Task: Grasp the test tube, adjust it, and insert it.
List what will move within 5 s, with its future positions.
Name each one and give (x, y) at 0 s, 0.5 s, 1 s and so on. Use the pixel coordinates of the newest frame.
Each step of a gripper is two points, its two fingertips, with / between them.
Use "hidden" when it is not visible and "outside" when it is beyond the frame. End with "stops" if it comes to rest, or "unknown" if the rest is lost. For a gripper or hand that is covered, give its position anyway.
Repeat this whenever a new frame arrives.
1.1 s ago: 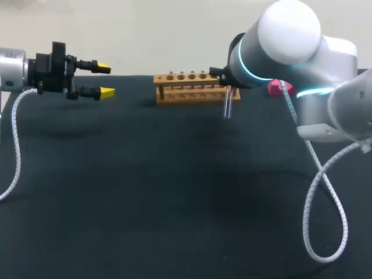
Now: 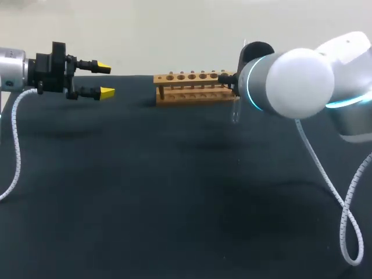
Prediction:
clear glass test tube: (240, 81) (242, 79) (243, 69) (240, 56) (231, 47) (223, 44) (217, 43) (218, 45) (219, 48) (219, 52) (218, 57)
robot's right gripper: (235, 84)/(242, 85) (236, 82)/(243, 83) (239, 66)/(247, 67) (237, 50)/(245, 50) (227, 39)/(235, 40) (215, 35)/(223, 35) (212, 36)/(220, 36) (214, 37)/(222, 37) (215, 40)/(222, 40) (214, 44)/(221, 45) (214, 49)/(221, 50)

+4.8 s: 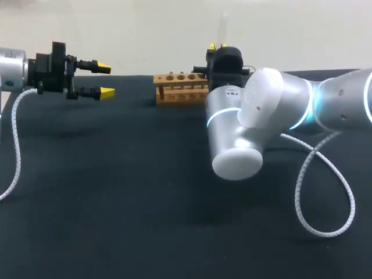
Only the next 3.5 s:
clear glass test tube: (219, 55) (218, 60) (218, 64) stops
robot's right gripper: (214, 47)/(221, 48) (214, 53)/(221, 54) (214, 58)/(221, 59) (212, 59)/(220, 59) (203, 58)/(227, 59) (200, 56)/(224, 57) (195, 55)/(220, 56) (193, 55)/(223, 56)

